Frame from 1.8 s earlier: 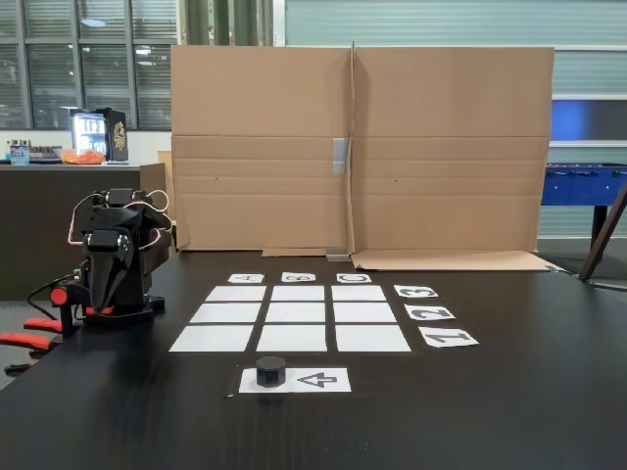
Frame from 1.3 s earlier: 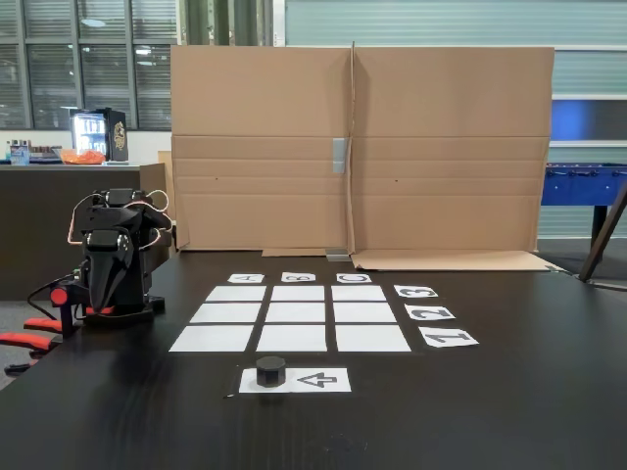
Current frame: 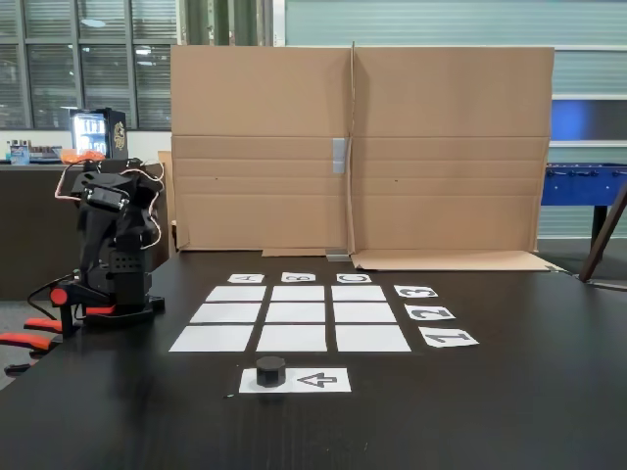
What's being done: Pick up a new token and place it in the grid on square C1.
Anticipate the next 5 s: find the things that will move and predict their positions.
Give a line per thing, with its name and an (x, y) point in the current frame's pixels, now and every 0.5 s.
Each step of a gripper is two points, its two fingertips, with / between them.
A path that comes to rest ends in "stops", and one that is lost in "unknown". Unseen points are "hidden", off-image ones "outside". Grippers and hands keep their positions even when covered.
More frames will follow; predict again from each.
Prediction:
black robot gripper: (83, 278)/(83, 280) (93, 273)/(96, 273) (110, 283)/(124, 276) (139, 302)/(177, 280) (173, 317)/(223, 293) (198, 336)/(249, 313) (221, 352)/(273, 328) (229, 365)/(282, 340) (237, 378)/(291, 352) (251, 381)/(293, 361) (262, 380)/(291, 367)

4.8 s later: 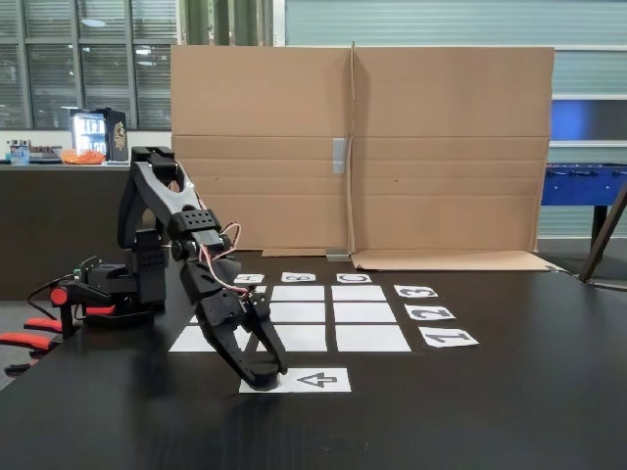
black octagonal token: (264, 375) (280, 362) (315, 326) (343, 320) (360, 321) (370, 327) (377, 335) stops
black robot gripper: (255, 385)/(285, 373) (272, 373)/(300, 357) (309, 334)/(334, 320) (340, 327)/(359, 314) (360, 328)/(374, 315) (368, 329)/(381, 309) (373, 328)/(385, 299) (378, 245)/(396, 210) (300, 233)/(325, 187) (221, 221)/(255, 165) (151, 227)/(177, 191)

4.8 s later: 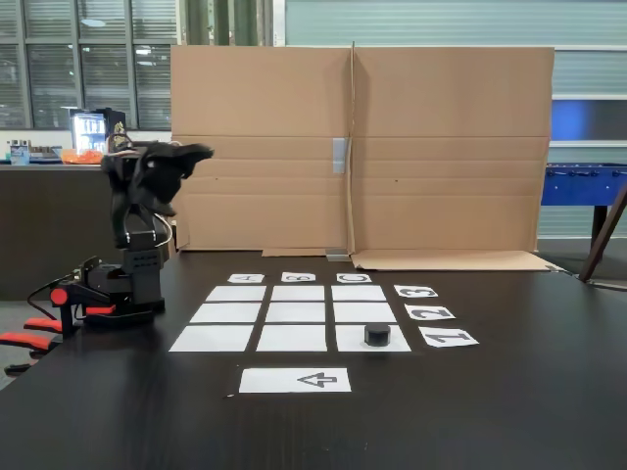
black robot gripper: (174, 214)/(213, 152) (117, 246)/(124, 249) (119, 283)/(121, 285) (112, 309)/(112, 311) stops

